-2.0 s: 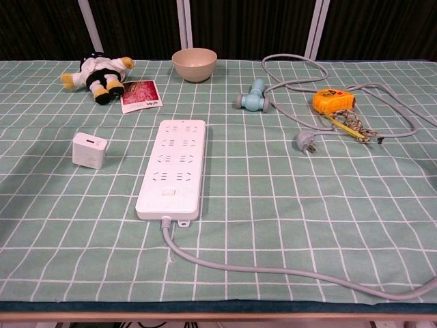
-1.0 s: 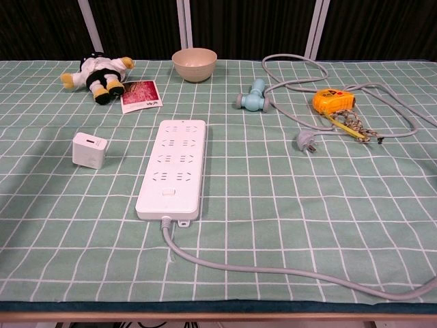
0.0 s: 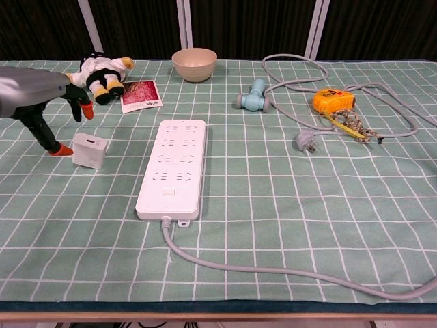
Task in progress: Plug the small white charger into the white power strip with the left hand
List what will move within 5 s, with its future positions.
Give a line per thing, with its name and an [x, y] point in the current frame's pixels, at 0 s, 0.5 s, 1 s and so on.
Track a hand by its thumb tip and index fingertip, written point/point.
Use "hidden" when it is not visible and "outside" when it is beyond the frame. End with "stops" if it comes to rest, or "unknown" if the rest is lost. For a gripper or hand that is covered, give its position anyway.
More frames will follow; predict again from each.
small white charger: [89, 150] [89, 150] [90, 152] [106, 127] [147, 93] [165, 108] [172, 118] [173, 123] [175, 124] [173, 126] [172, 128]
left robot hand: [71, 152]/[89, 118] [82, 157]/[96, 131] [93, 156]/[101, 139] [109, 131]/[116, 113] [150, 95]/[155, 75] [169, 109]/[173, 90] [175, 120]/[179, 102] [177, 124]/[180, 107] [179, 125]/[182, 108] [177, 128]/[180, 110] [176, 130]/[179, 113]

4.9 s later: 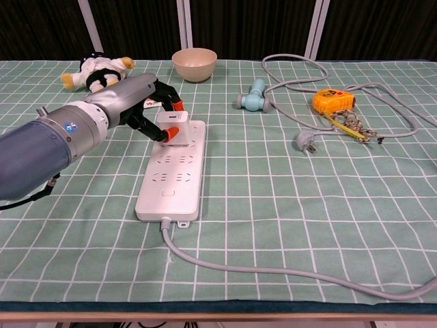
left robot hand: [178, 130]/[180, 112] [171, 132]/[174, 115] [171, 135]/[172, 117] [152, 146]/[159, 78] [181, 93]/[159, 65] [210, 69]/[164, 53] [203, 81]/[160, 66] [203, 96]/[161, 81] [199, 101]/[157, 86] [197, 103]/[154, 89] [194, 106]/[152, 91]

